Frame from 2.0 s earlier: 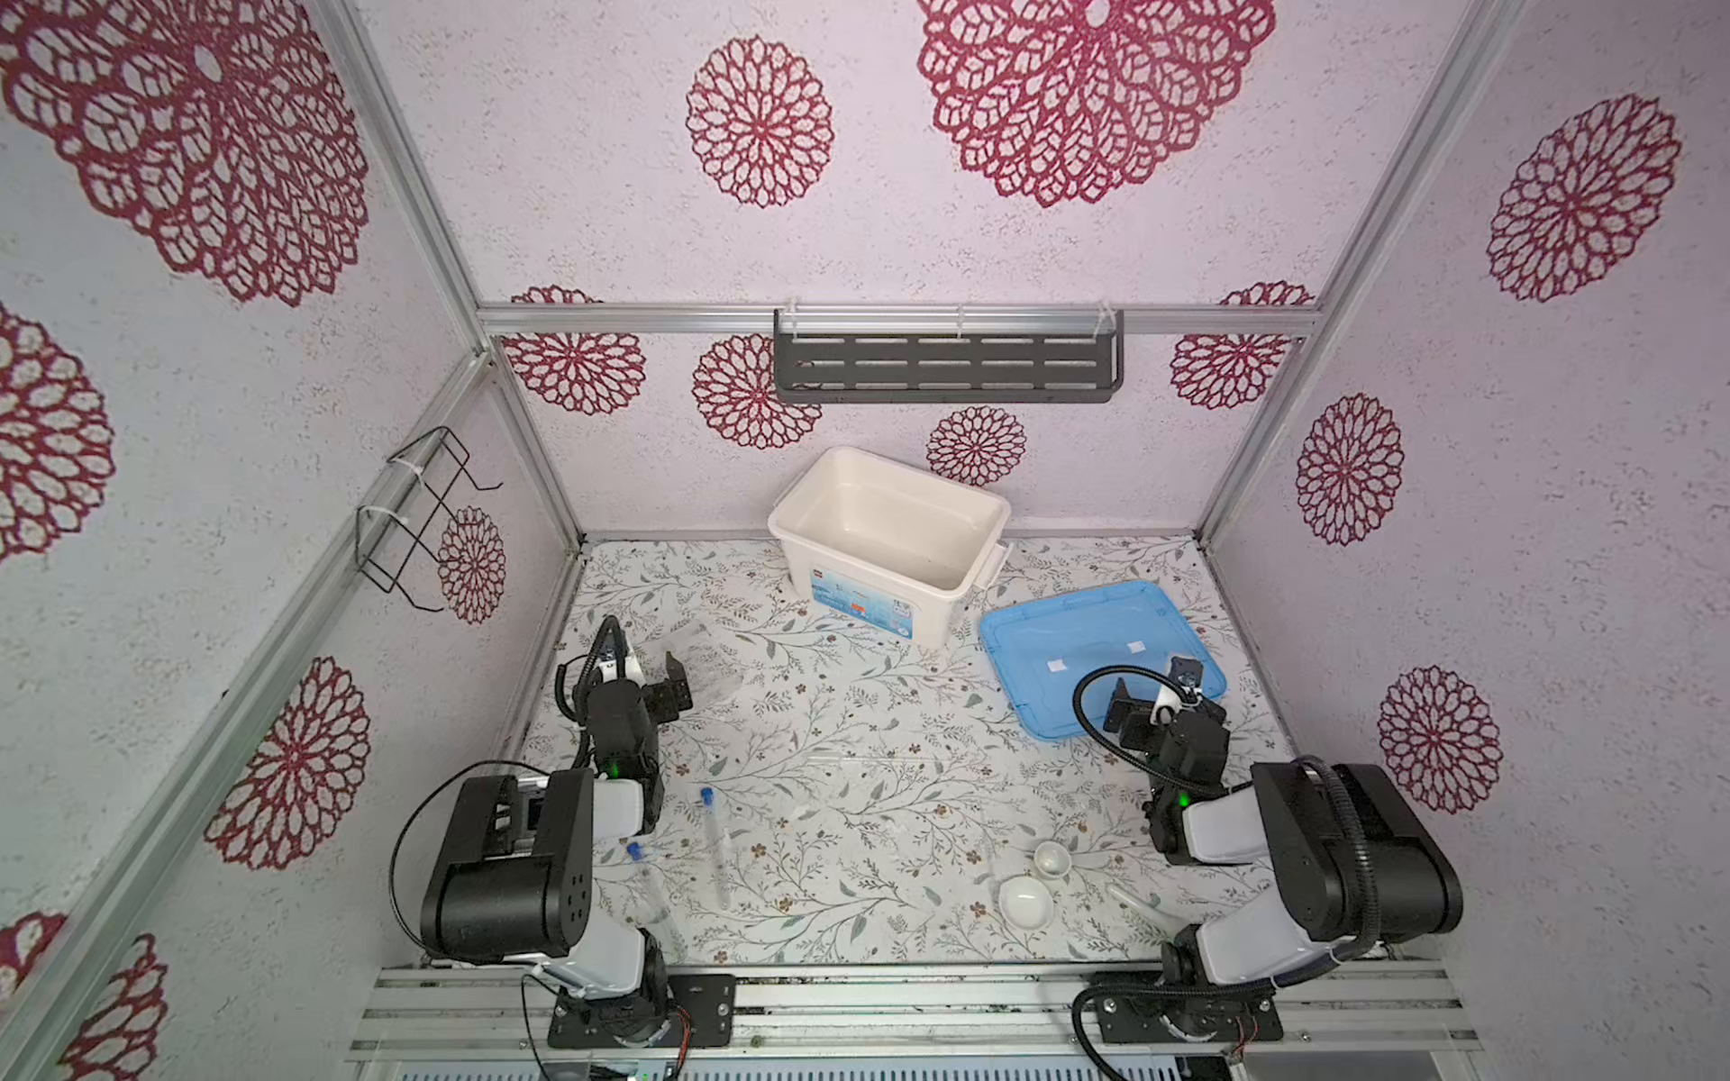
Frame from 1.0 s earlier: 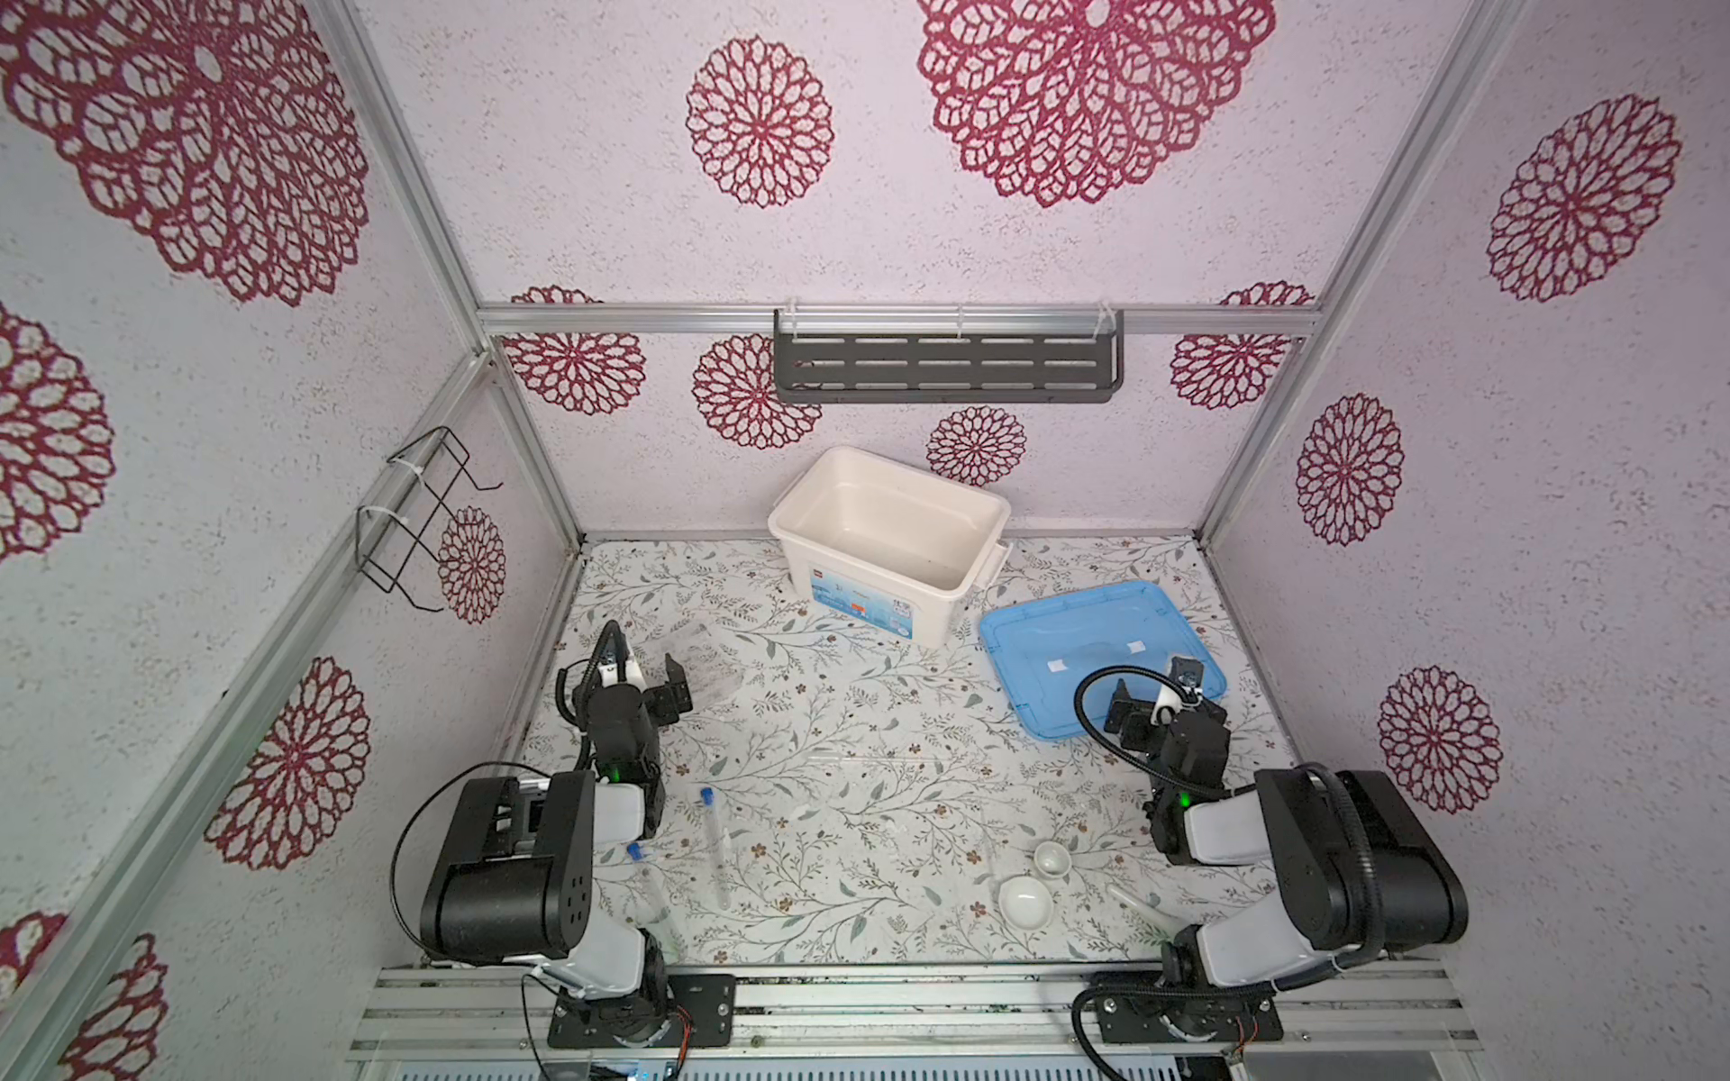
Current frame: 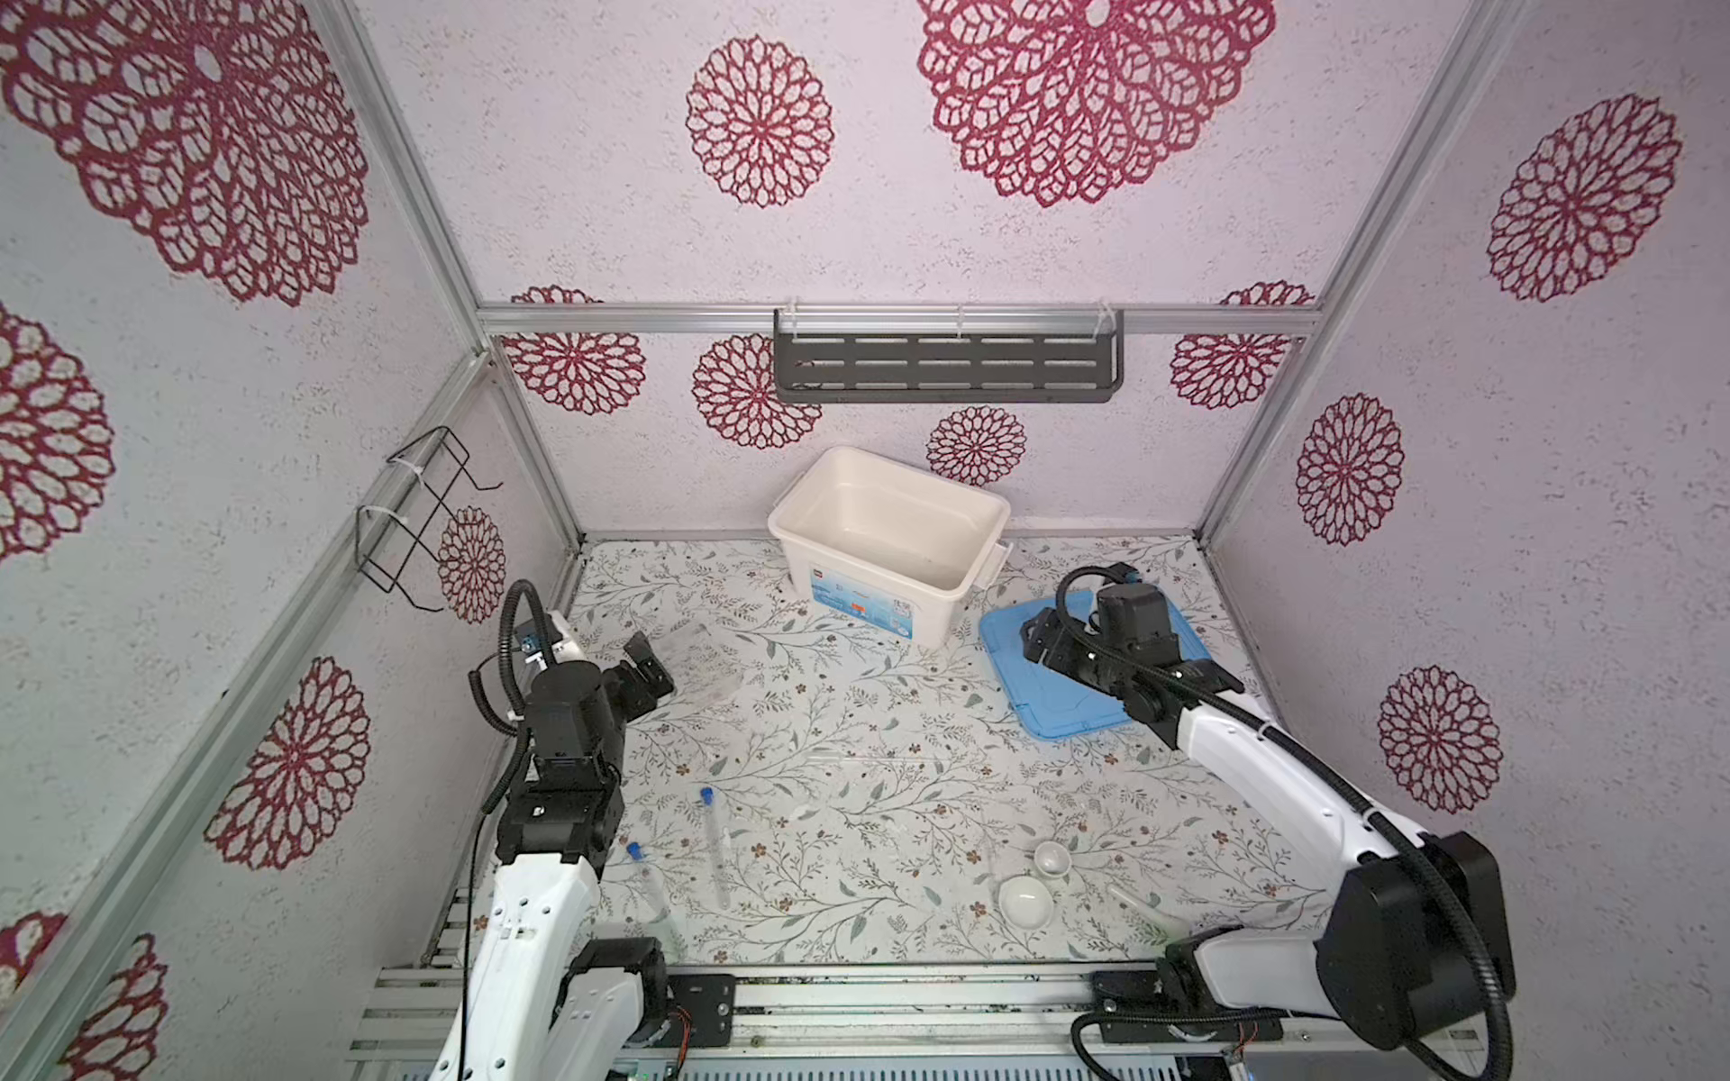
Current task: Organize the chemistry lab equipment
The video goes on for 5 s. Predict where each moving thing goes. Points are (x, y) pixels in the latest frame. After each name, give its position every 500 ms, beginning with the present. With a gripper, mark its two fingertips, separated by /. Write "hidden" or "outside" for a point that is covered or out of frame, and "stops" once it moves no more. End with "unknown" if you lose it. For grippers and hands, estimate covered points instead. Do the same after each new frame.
white plastic bin: (889, 543) (889, 543) (889, 543) (881, 551) (873, 570) (882, 618) (888, 629) stops
robot's left gripper: (572, 673)/(642, 637) (633, 673)/(701, 651) (625, 679)/(694, 657) (624, 684)/(692, 660) (629, 683)/(696, 659) (640, 683)/(706, 661) (649, 688)/(715, 667) (641, 695)/(709, 672) (620, 698)/(691, 673) (605, 702)/(678, 676) (588, 704)/(662, 676)
robot's right gripper: (1025, 628)/(1075, 652) (952, 567)/(988, 597) (957, 584)/(981, 602) (970, 593)/(981, 598) (972, 615)/(983, 618) (999, 644)/(1012, 645) (1001, 645)/(1040, 646) (1035, 624)/(1103, 627) (1058, 738)/(1123, 765) (1070, 827)/(1099, 844) (1058, 851)/(1085, 863)

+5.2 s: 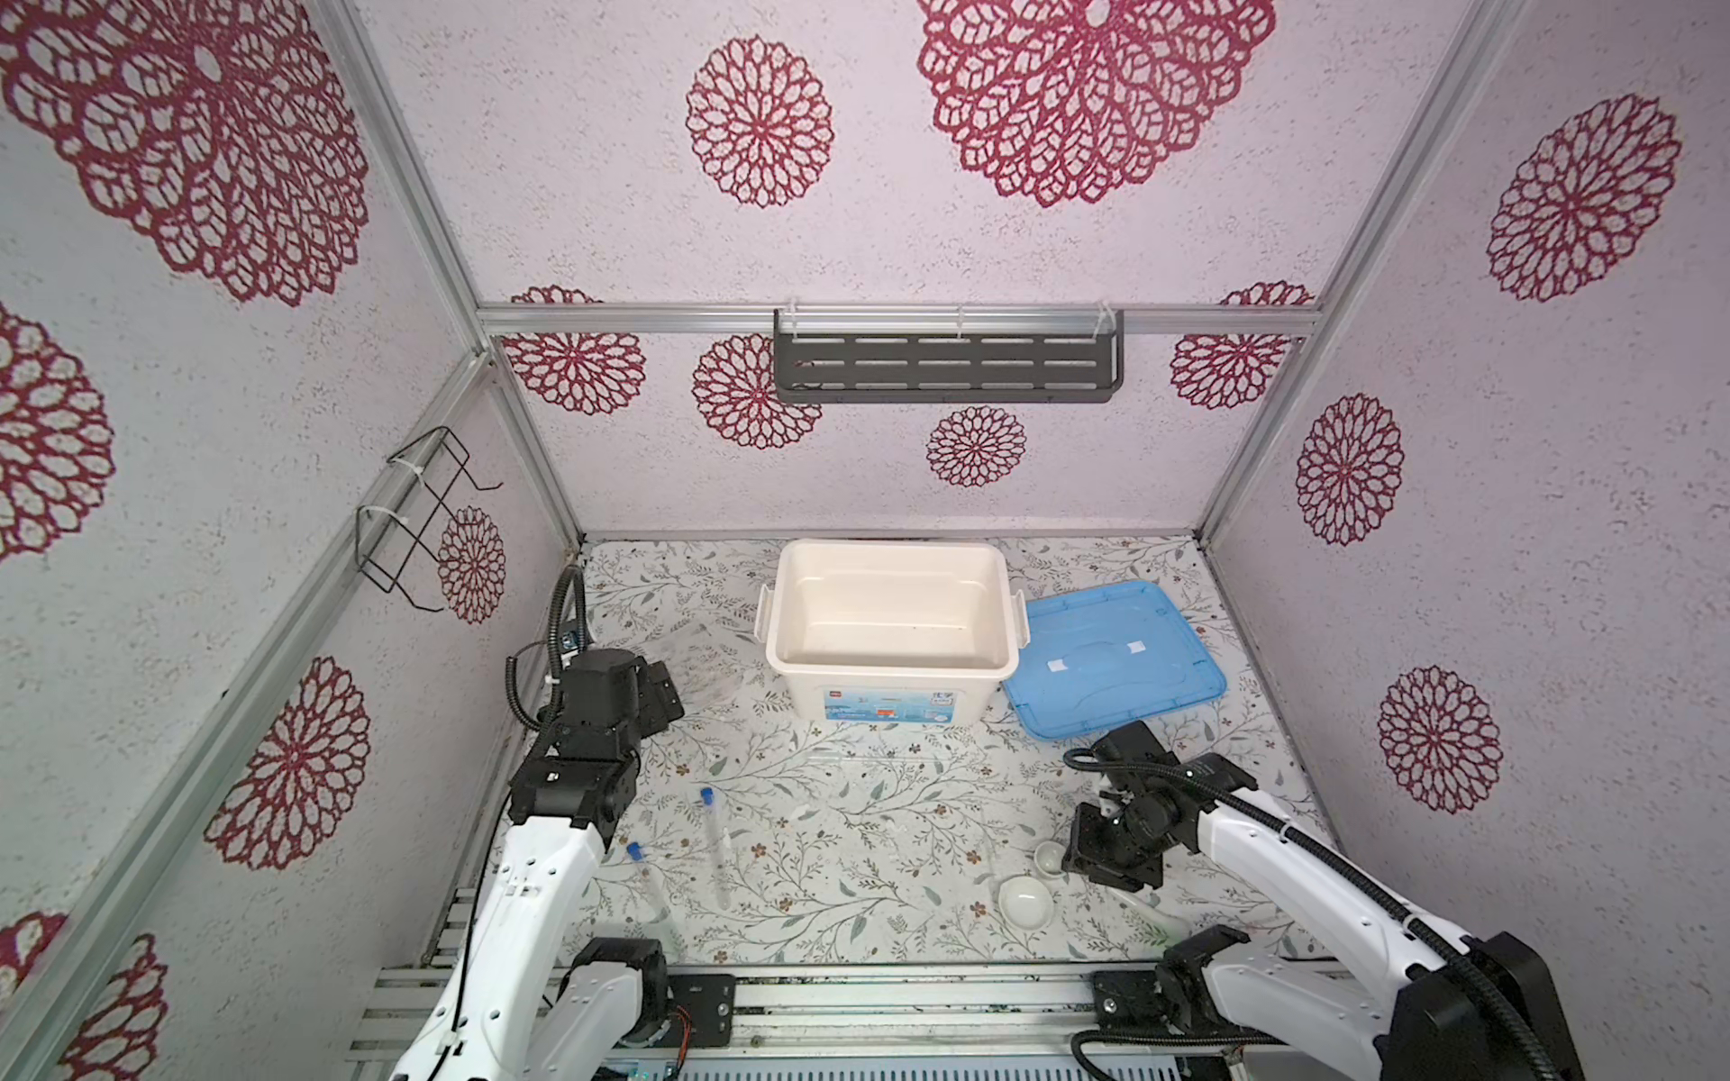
small white crucible: (1051, 859) (1051, 859) (1048, 852) (1035, 795) (1015, 707) (996, 618) hidden hidden hidden (919, 662) (919, 662)
robot's left gripper: (578, 705)/(653, 674) (575, 707)/(650, 676) (577, 710)/(651, 680) (584, 716)/(657, 686) (584, 716)/(658, 687) (634, 655)/(704, 631) (704, 672)/(766, 647) (695, 673)/(759, 650) (680, 682)/(747, 659) (620, 683)/(693, 654) (609, 703)/(681, 670)
robot's right gripper: (1063, 868)/(1088, 878) (1058, 858)/(1078, 867) (1057, 864)/(1071, 870) (1065, 854)/(1070, 856) (1076, 834)/(1081, 836) (1030, 611)/(1035, 611) (930, 618)/(934, 617) (930, 670)/(934, 669) (914, 650)/(942, 645) (947, 599)/(986, 594) (1030, 810)/(1068, 812)

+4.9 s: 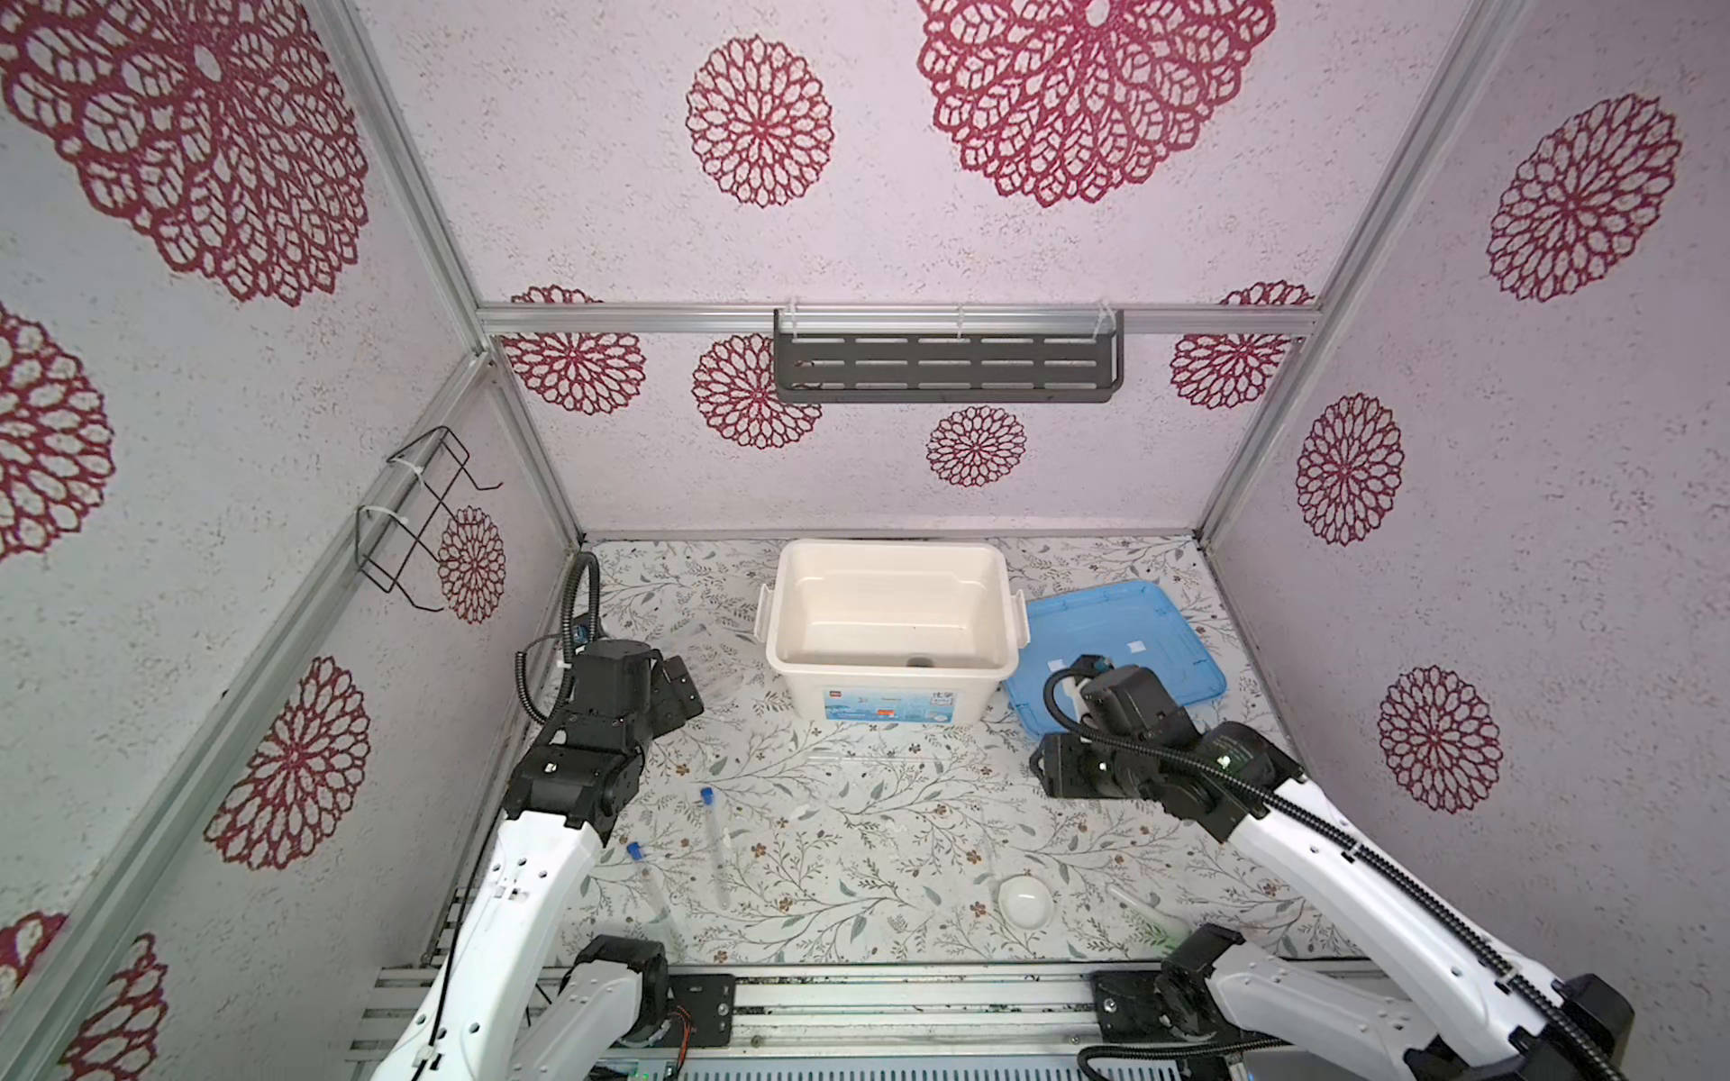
white porcelain dish: (1025, 900) (1025, 900) (1020, 889) (980, 779) (897, 653) (855, 636) (847, 660) stops
robot's left gripper: (605, 705)/(678, 672) (615, 702)/(684, 667) (620, 700)/(688, 664) (635, 696)/(701, 662) (669, 699)/(728, 663) (676, 704)/(731, 664) (669, 708)/(724, 666) (638, 713)/(700, 673) (612, 713)/(679, 673) (625, 715)/(689, 675) (631, 724)/(692, 681)
robot's right gripper: (1029, 766)/(1067, 768) (1033, 903)/(1066, 906) (1033, 902)/(1038, 902) (1011, 773)/(1015, 773) (905, 624)/(909, 624) (870, 642)/(874, 641) (862, 663)/(866, 663) (852, 653)/(875, 654) (903, 566)/(933, 567) (1057, 788)/(1111, 807) (1105, 876)/(1146, 922)

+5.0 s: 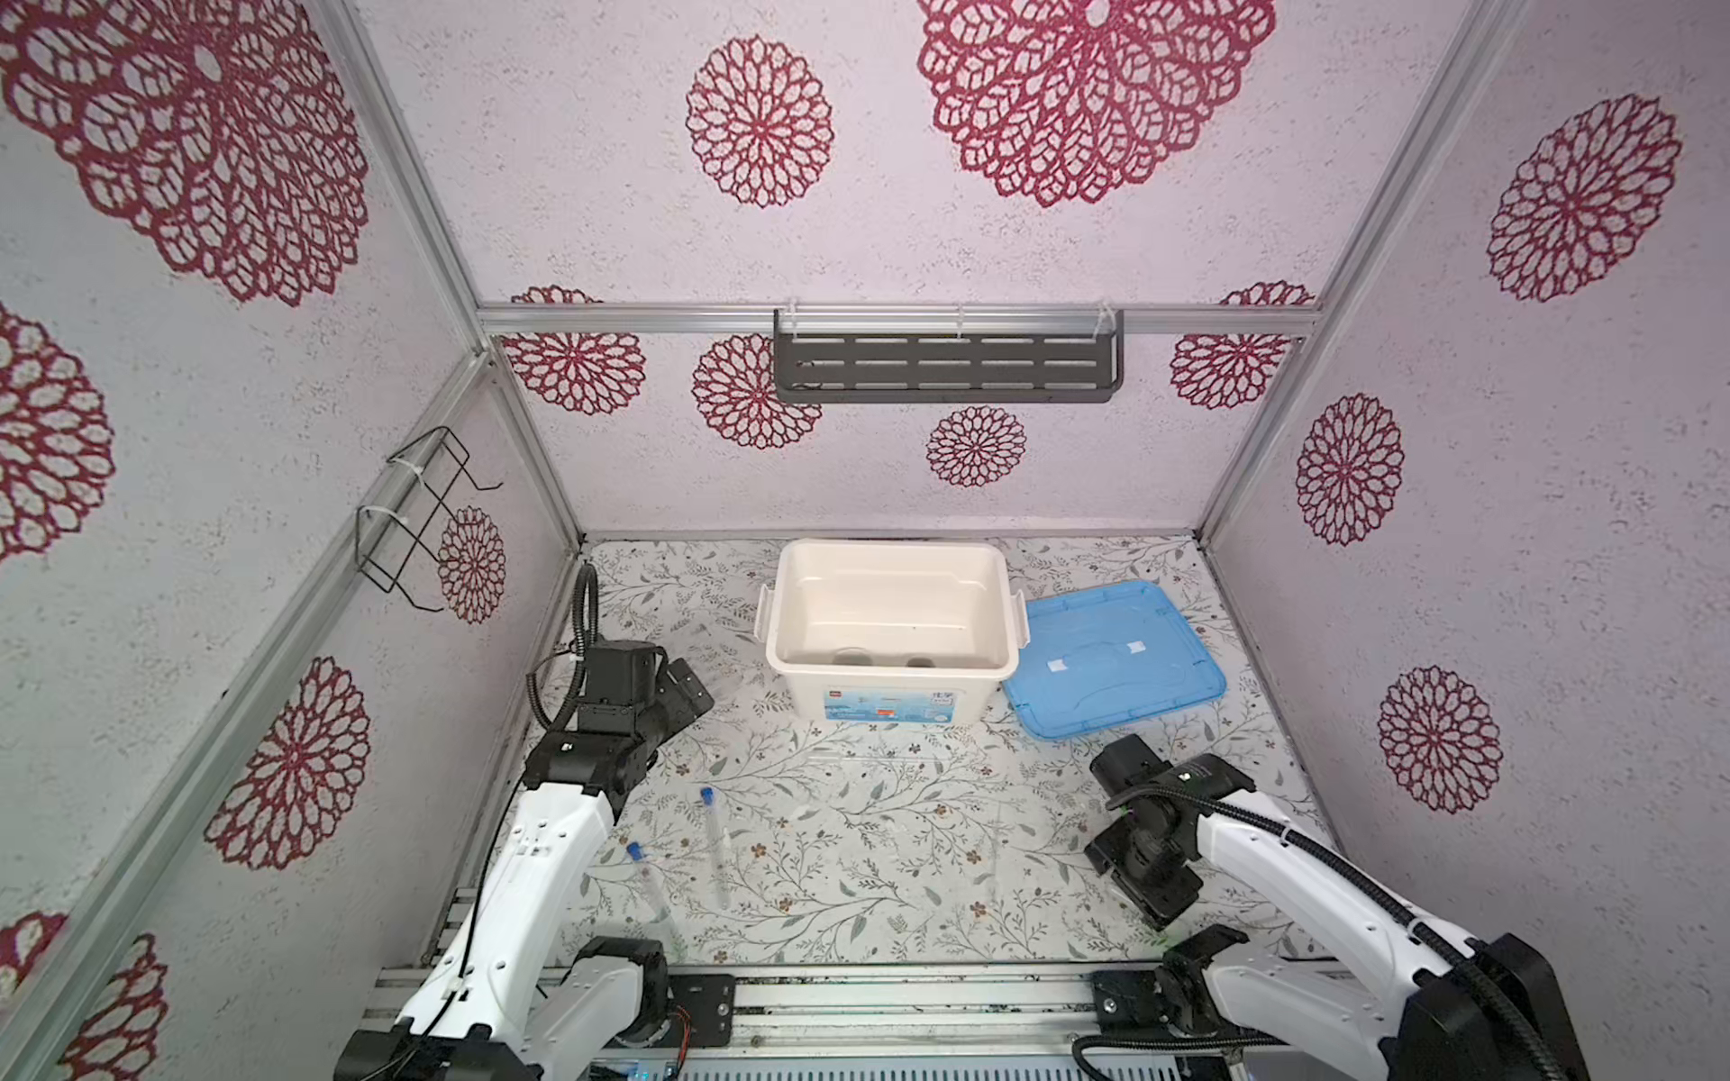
white pestle: (1141, 908) (1141, 908) (1141, 904) (1143, 875) (1122, 832) hidden (943, 624) (913, 629) (889, 627) stops
robot's right gripper: (1105, 876)/(1146, 922) (1121, 888)/(1149, 941) (1138, 890)/(1147, 911) (1143, 850)/(1152, 862) (1113, 807)/(1123, 815) (1062, 637)/(1072, 639) (929, 587)/(936, 581) (900, 609)/(903, 601) (890, 624)/(892, 616) (882, 634)/(890, 612) (911, 537)/(933, 513)

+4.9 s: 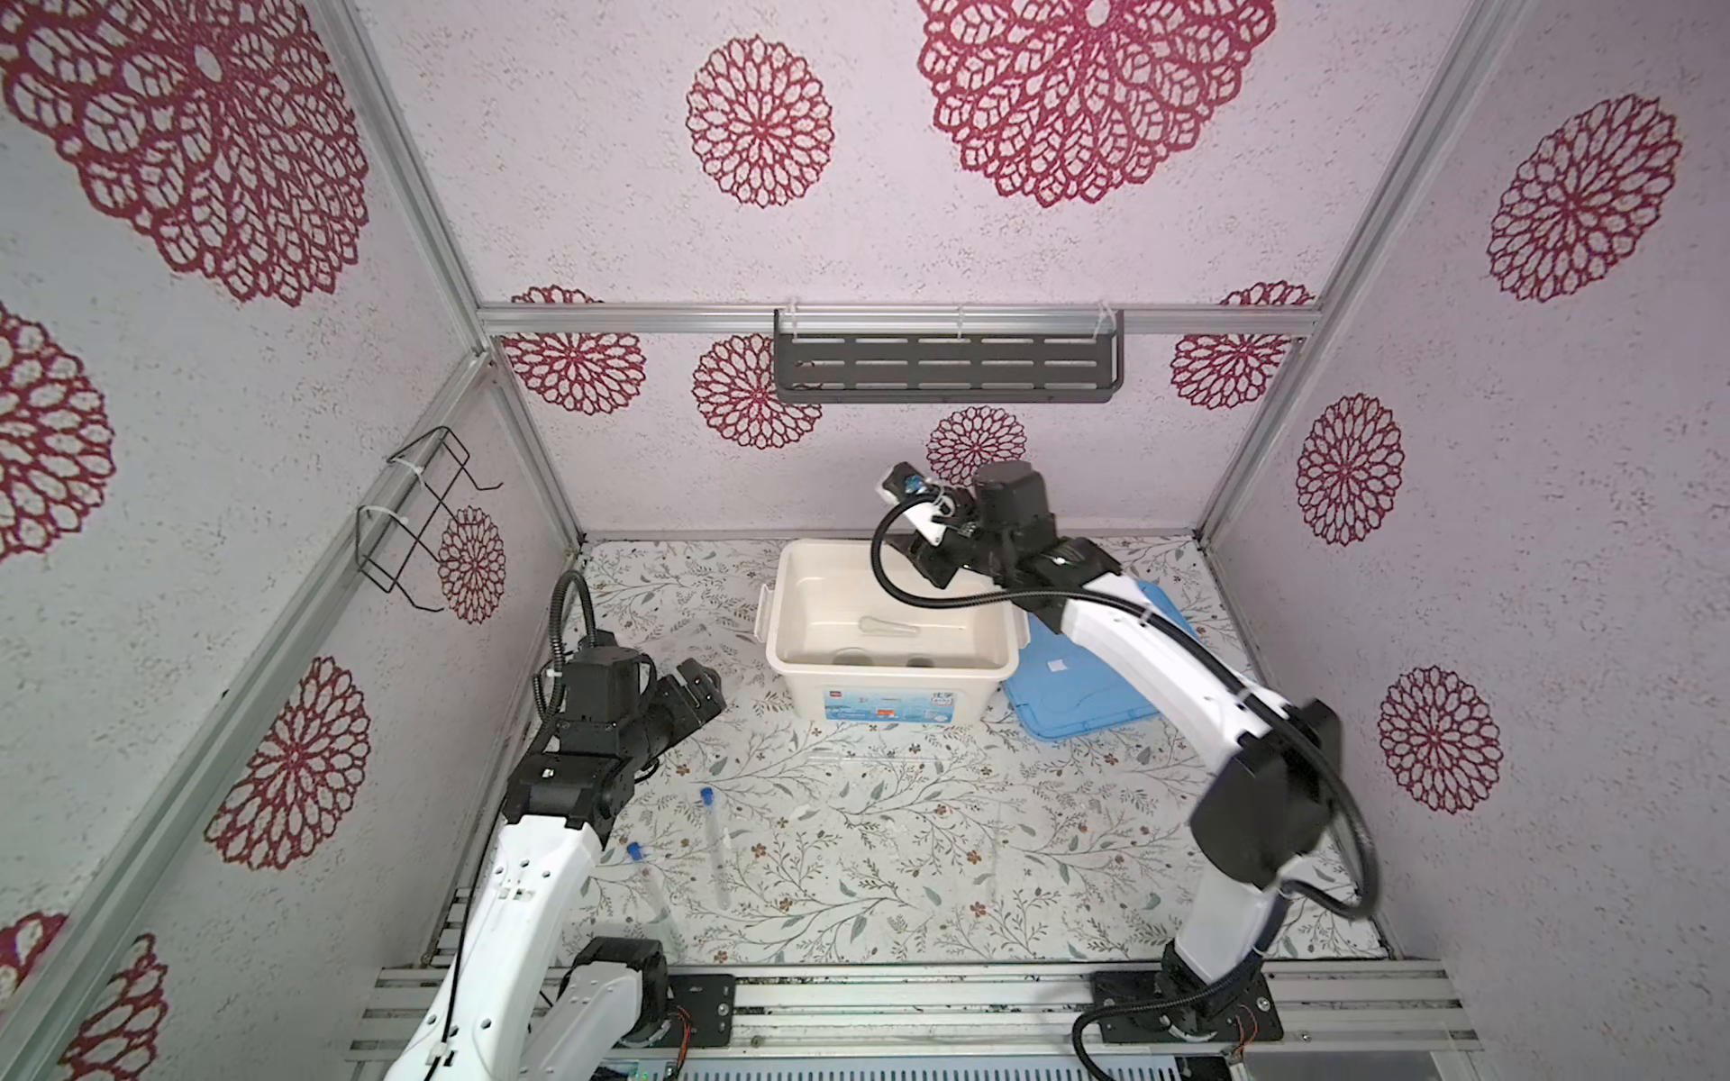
robot's left gripper: (659, 718)/(715, 676) (644, 721)/(701, 678) (639, 725)/(697, 681) (639, 725)/(696, 680) (638, 718)/(694, 672) (637, 716)/(693, 670) (636, 719)/(688, 669) (631, 730)/(684, 679) (628, 734)/(682, 684) (617, 744)/(672, 693) (612, 761)/(660, 705)
robot's right gripper: (888, 538)/(907, 511) (915, 765)/(934, 742) (971, 884)/(1005, 873) (982, 894)/(997, 891) (1002, 878)/(1005, 877) (892, 751)/(893, 749) (887, 595)/(888, 593) (890, 644)/(893, 635) (882, 618)/(891, 595) (834, 734)/(834, 697) (823, 789)/(826, 757)

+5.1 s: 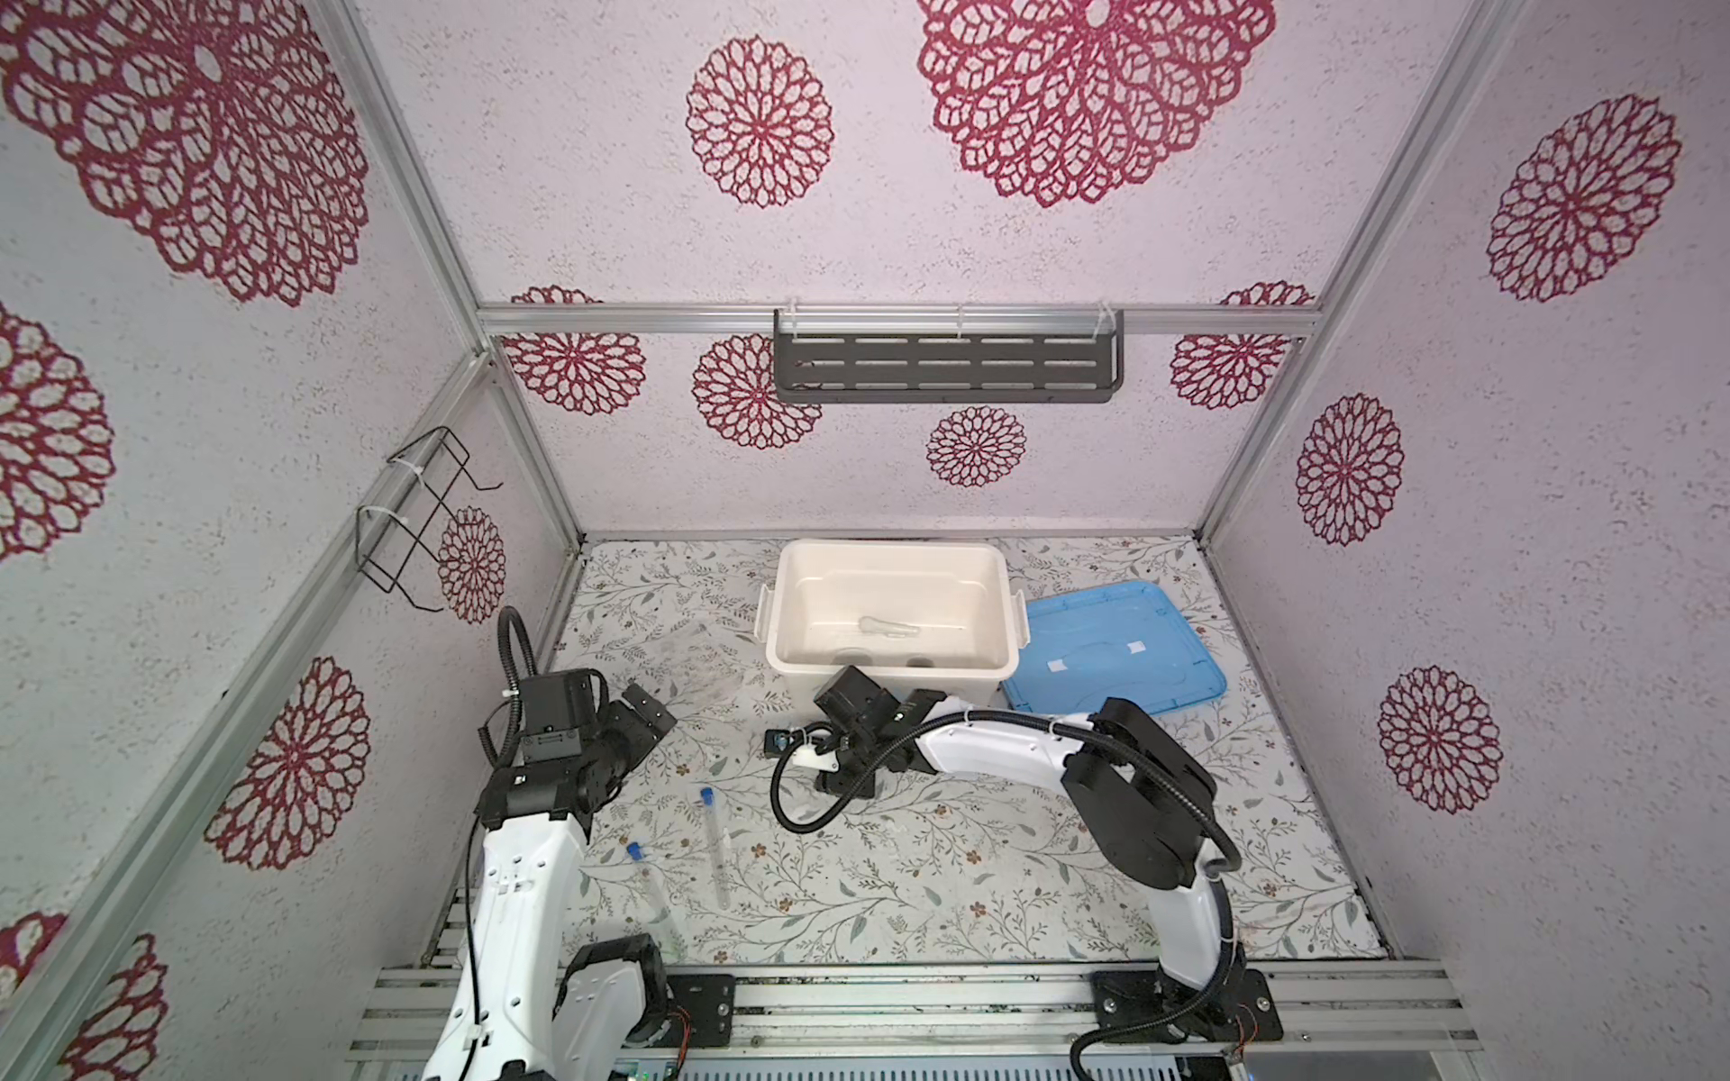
robot's left gripper: (612, 764)/(661, 707) (610, 772)/(659, 714) (610, 773)/(657, 714) (608, 773)/(655, 714) (616, 788)/(662, 728) (618, 796)/(663, 735) (627, 802)/(670, 739) (655, 745)/(691, 684) (687, 696)/(727, 643) (674, 696)/(721, 645) (729, 667)/(777, 622)
robot's right gripper: (820, 785)/(822, 753) (818, 763)/(820, 739) (826, 768)/(827, 761) (808, 732)/(810, 723) (849, 573)/(853, 564) (864, 602)/(867, 592) (863, 605)/(871, 584) (896, 552)/(932, 520) (964, 597)/(1033, 571) (948, 638)/(1008, 607) (974, 648)/(1043, 641)

